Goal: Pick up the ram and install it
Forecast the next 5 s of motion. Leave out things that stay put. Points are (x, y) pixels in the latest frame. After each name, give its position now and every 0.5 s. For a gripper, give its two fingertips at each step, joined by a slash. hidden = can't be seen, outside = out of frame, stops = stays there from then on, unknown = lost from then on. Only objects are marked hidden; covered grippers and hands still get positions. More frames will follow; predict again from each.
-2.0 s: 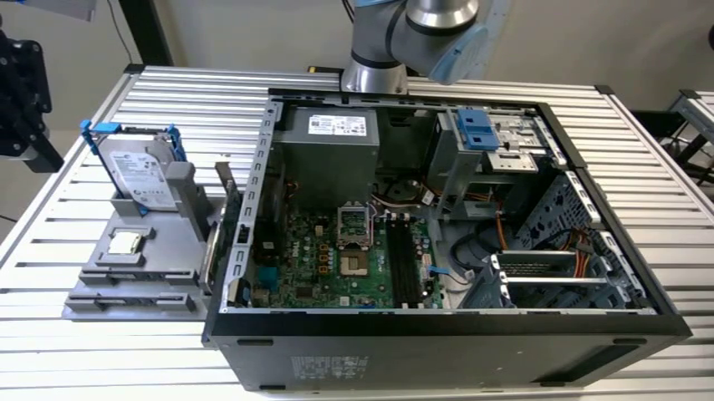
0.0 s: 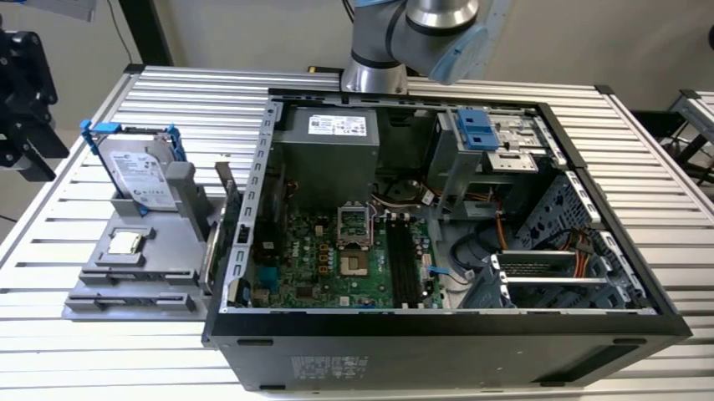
gripper: (61, 124)/(19, 193) (61, 124)/(19, 193) (61, 124)/(19, 193) (62, 127)/(20, 196) (65, 132)/(24, 201) (71, 140)/(31, 209) (74, 149)/(35, 218) (77, 155)/(36, 225) (81, 159)/(41, 229) (83, 167)/(44, 237) (86, 175)/(48, 246)

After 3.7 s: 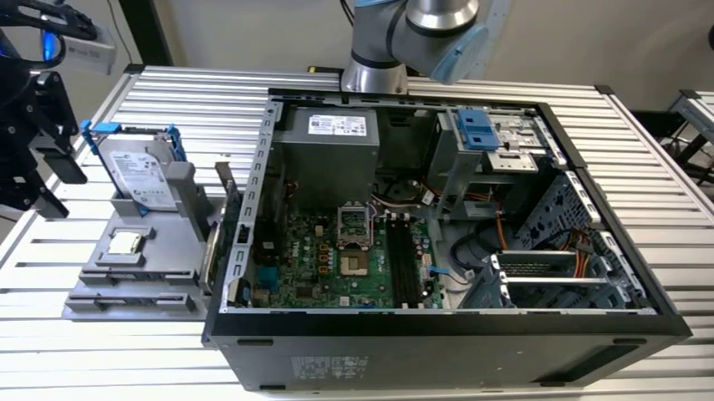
gripper: (78, 157)/(38, 227) (82, 162)/(43, 232) (84, 170)/(46, 241) (87, 177)/(50, 248) (90, 183)/(54, 254) (93, 190)/(57, 261) (95, 197)/(61, 267) (98, 200)/(64, 271) (101, 204)/(67, 274) (104, 209)/(71, 279) (105, 216)/(73, 286)

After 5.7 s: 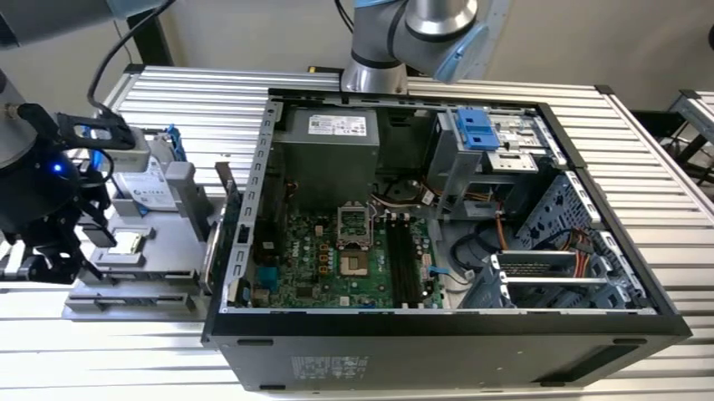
gripper: (109, 223)/(78, 293) (111, 226)/(81, 295) (113, 229)/(83, 298) (115, 233)/(86, 301) (118, 237)/(90, 305) (122, 241)/(92, 309) (124, 245)/(95, 311) (127, 250)/(98, 316) (129, 255)/(101, 322) (131, 260)/(104, 325) (132, 262)/(106, 327)

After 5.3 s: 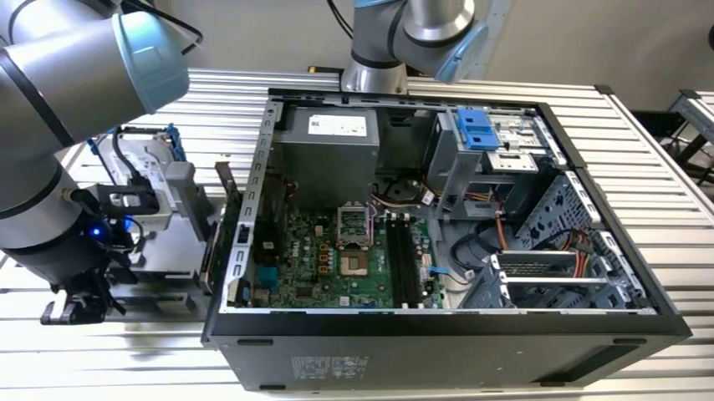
gripper: (131, 263)/(105, 328) (131, 263)/(104, 328) (130, 265)/(103, 331) (130, 265)/(103, 331) (130, 265)/(103, 331) (129, 265)/(103, 331) (129, 265)/(104, 331) (121, 300)/(121, 300) stops

